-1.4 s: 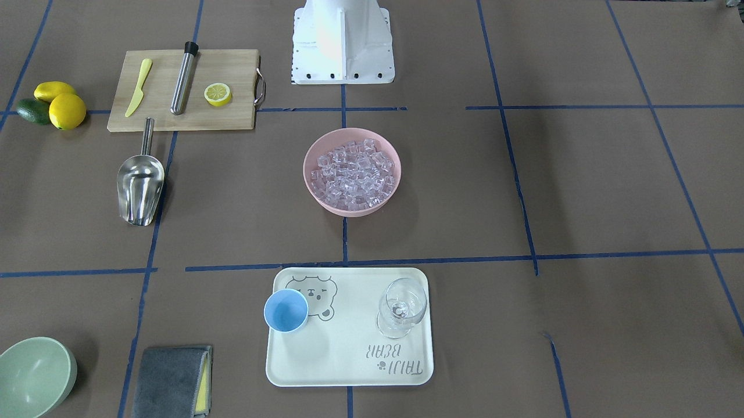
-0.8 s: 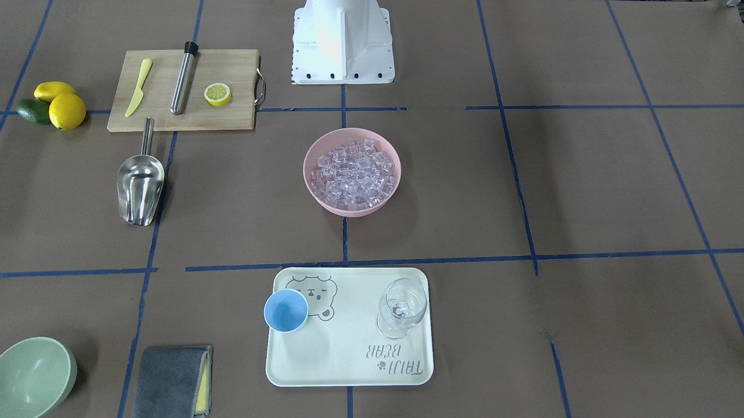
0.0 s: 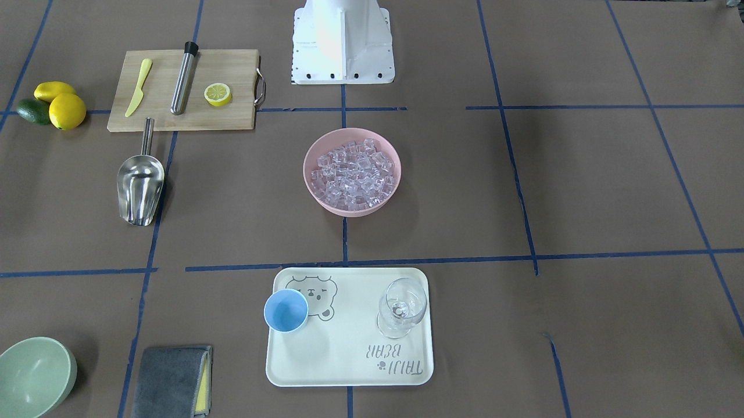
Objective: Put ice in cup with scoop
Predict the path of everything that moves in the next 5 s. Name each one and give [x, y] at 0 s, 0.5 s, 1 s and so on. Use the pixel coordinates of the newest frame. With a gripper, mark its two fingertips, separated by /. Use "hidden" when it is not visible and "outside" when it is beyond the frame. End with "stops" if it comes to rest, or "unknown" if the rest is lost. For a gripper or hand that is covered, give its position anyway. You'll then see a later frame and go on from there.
robot's left gripper: outside outside outside [740, 198]/[689, 168] [612, 199]/[581, 163] [502, 196]/[487, 157] [431, 197]/[423, 162] [405, 200]/[399, 166] [400, 201]/[394, 167] stops
robot's right gripper: outside outside outside outside outside outside outside outside outside [86, 130]/[39, 135] [145, 128]/[102, 130]

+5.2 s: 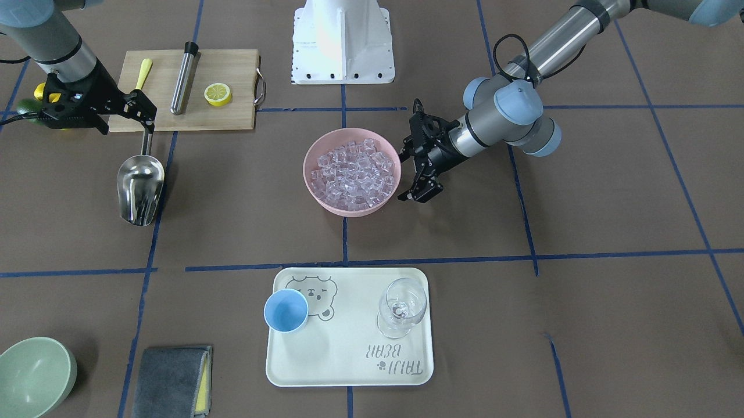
metal scoop: [141, 182] [141, 182] [141, 182] [141, 182] [141, 182] [141, 182] [143, 182] [173, 180] [204, 177] [244, 160] [284, 144]
robot's right gripper: [152, 131]/[109, 132] [161, 134]/[121, 134] [166, 132]/[136, 132] [160, 133]/[144, 133] [159, 134]/[143, 134] [157, 134]/[148, 134] [159, 132]/[149, 133] [154, 144]/[144, 147] [170, 133]/[161, 138] [203, 99]/[193, 104] [235, 85]/[227, 91]

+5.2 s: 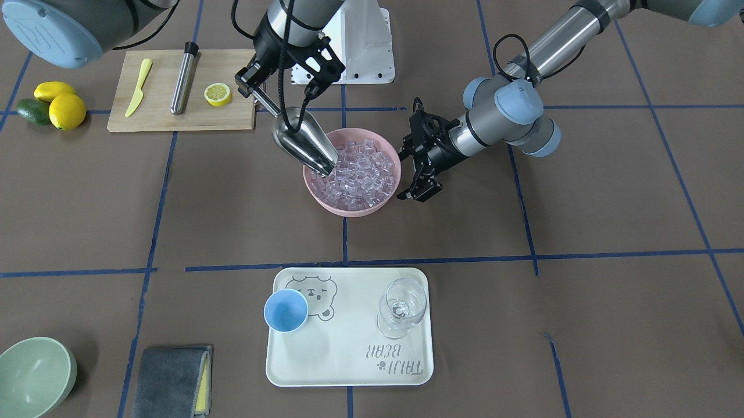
metal scoop: [301, 137] [305, 133] [309, 134] [313, 140] [317, 147] [325, 157] [328, 161] [329, 164] [327, 162] [326, 159] [299, 186]
small cluster of clear ice cubes: [352, 178] [352, 178] [352, 178] [352, 178] [352, 178] [355, 181] [355, 183] [355, 184] [354, 182] [353, 179] [322, 210]
robot's right gripper: [249, 88]/[243, 93] [257, 80]/[252, 87] [266, 84]/[260, 90] [266, 88]/[261, 95] [271, 103]/[266, 109] [277, 122]/[273, 128] [275, 130]/[270, 136] [268, 136]/[264, 143] [272, 141]/[267, 148] [268, 134]/[262, 141] [256, 131]/[247, 137]

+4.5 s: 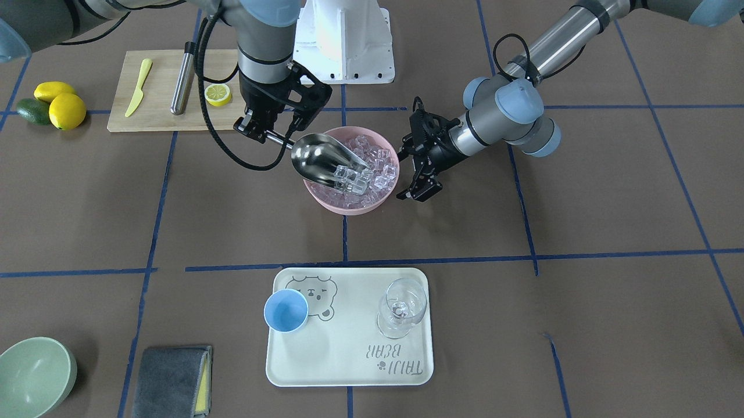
metal scoop: [325, 159] [297, 187] [269, 215] [241, 243] [239, 252] [238, 259] [239, 259] [238, 259] [237, 258] [233, 258] [220, 256]
small cluster of clear ice cubes: [353, 179] [320, 212] [286, 245] [253, 278] [255, 282] [257, 285] [267, 292] [274, 300] [282, 308] [287, 313] [287, 313]
robot's right gripper: [267, 133]/[261, 140] [256, 131]/[246, 137] [236, 142]/[225, 145] [228, 175]/[215, 177] [212, 196]/[200, 200] [198, 191]/[187, 196] [191, 189]/[180, 195] [183, 190]/[172, 196] stops

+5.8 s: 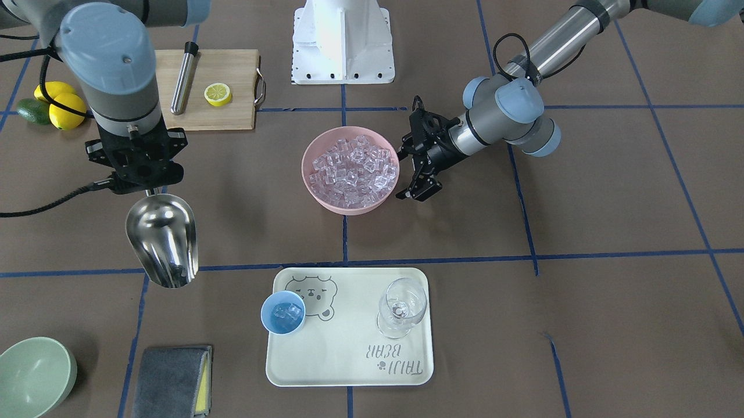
metal scoop: [162, 232] [143, 213] [133, 200] [124, 186] [132, 182] [139, 183] stops
robot's left gripper: [397, 198]/[391, 165] [397, 198]/[391, 165] [397, 198]/[391, 165] [397, 198]/[391, 165] [397, 198]/[391, 165] [397, 199]/[391, 165] [397, 199]/[391, 165] [397, 199]/[391, 165] [401, 201]/[394, 167] [411, 207]/[403, 173] [439, 223]/[428, 188]
robot's right gripper: [154, 167]/[141, 170] [146, 137]/[134, 138] [129, 123]/[118, 123] [137, 127]/[127, 126] [151, 131]/[142, 131] [157, 131]/[147, 131] [156, 133]/[147, 133] [165, 136]/[142, 135] [166, 156]/[122, 155] [84, 183]/[31, 188] outside

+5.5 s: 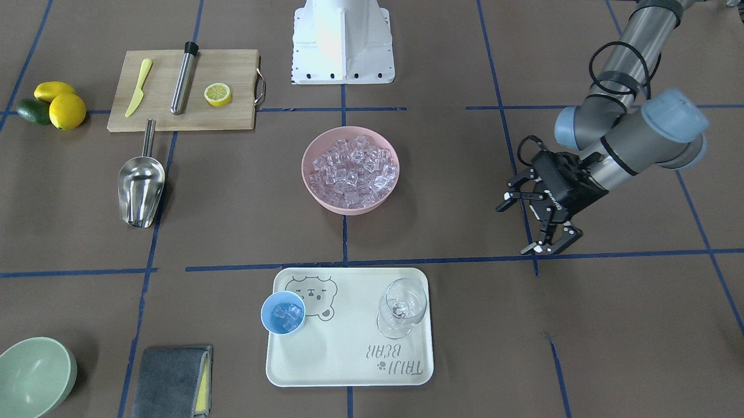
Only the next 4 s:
robot's left gripper: [523, 252]/[500, 214] [662, 280]/[618, 245] outside outside outside outside outside stops

